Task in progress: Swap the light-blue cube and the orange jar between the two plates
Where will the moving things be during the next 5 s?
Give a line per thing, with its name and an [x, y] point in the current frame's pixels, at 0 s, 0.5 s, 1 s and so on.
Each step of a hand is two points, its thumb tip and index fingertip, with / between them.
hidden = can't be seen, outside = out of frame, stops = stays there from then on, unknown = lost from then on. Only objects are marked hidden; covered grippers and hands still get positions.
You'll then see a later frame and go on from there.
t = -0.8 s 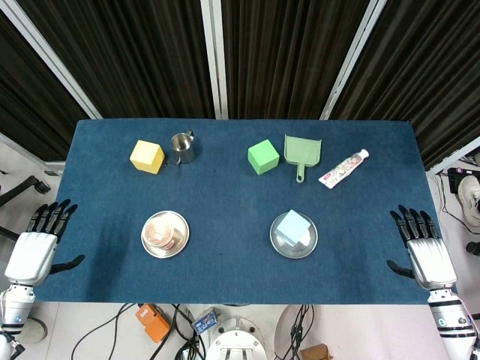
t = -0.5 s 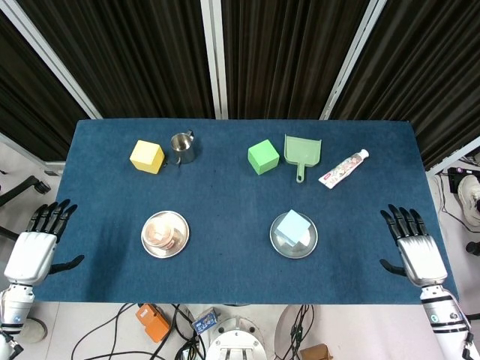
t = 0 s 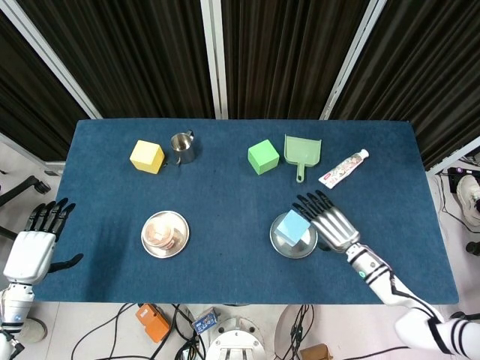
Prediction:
light-blue cube: [293, 228] [291, 229] [257, 213] [239, 210] [231, 209] stops
orange jar: [159, 233] [159, 233] [159, 233] [159, 233] [159, 233] [159, 233] [159, 233] [161, 234] [197, 244] [241, 253] [256, 252]
left robot hand: [83, 255]/[75, 203] [79, 256]/[70, 204] [77, 256]/[67, 205] [76, 257]/[66, 205] [85, 260]/[78, 207] [123, 264]/[124, 213] [159, 259]/[165, 211] [171, 250]/[174, 214] [204, 258]/[210, 229] [241, 274]/[258, 237] [250, 263]/[266, 217]
right robot hand: [319, 246]/[293, 204] [298, 239]/[282, 211] [267, 225]/[249, 195] [250, 225]/[226, 190] [258, 230]/[233, 188] [325, 249]/[320, 201] [380, 270]/[390, 217] [388, 273]/[398, 220] stops

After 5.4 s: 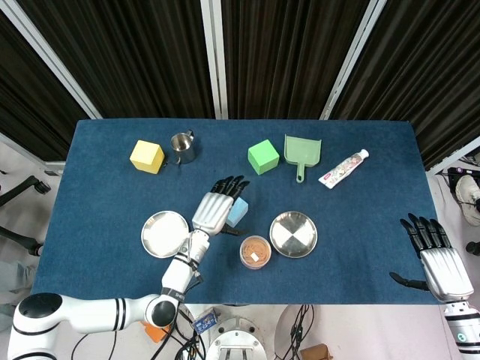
light-blue cube: [231, 209] [232, 208] [221, 206] [186, 218] [172, 226] stops
orange jar: [256, 252] [256, 252] [256, 252] [256, 252] [256, 252] [256, 252] [256, 252] [260, 246] [283, 228] [298, 230] [297, 228]
left robot hand: [247, 232]/[250, 182] [241, 226]/[241, 179] [227, 222]/[229, 188] [194, 233]/[196, 203] [177, 247]/[181, 208] [148, 253]/[149, 207] [127, 255]/[125, 208] [113, 256]/[107, 208] [112, 255]/[104, 207] [111, 258]/[105, 210] [95, 272]/[85, 222]
right robot hand: [390, 273]/[400, 219] [391, 274]/[403, 220] [393, 274]/[405, 219] [388, 275]/[398, 221] [384, 276]/[392, 223] [341, 277]/[333, 225] [291, 273]/[278, 233] [257, 263]/[243, 234] [278, 244]/[268, 214] [299, 248]/[290, 214] [329, 256]/[315, 206]

